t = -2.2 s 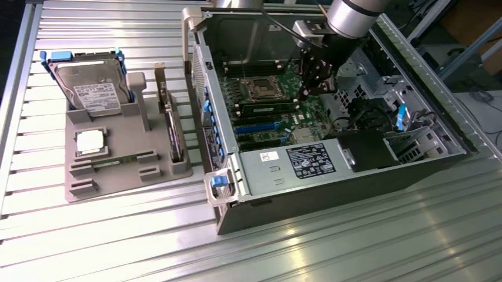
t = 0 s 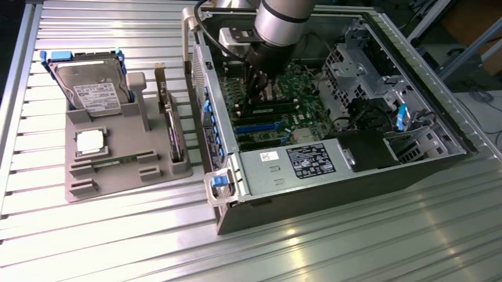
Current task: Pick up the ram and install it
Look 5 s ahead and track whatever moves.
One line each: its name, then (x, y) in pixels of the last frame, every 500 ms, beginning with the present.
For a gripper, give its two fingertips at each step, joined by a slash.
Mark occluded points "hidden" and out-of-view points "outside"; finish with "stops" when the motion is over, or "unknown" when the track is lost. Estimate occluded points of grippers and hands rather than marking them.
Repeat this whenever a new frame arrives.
black robot gripper: (242, 107)/(246, 108) (242, 107)/(246, 108) (246, 104)/(249, 105) (255, 97)/(258, 98) (266, 95)/(269, 96) (280, 94)/(284, 94) (296, 93)/(299, 94) (311, 92)/(315, 93) (318, 87)/(322, 88) (326, 80)/(329, 81) (333, 72)/(336, 73)

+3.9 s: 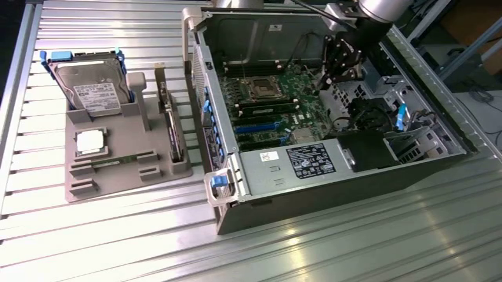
black robot gripper: (317, 89)/(320, 89) (325, 82)/(328, 83) (332, 74)/(335, 75) (338, 65)/(341, 66) stops

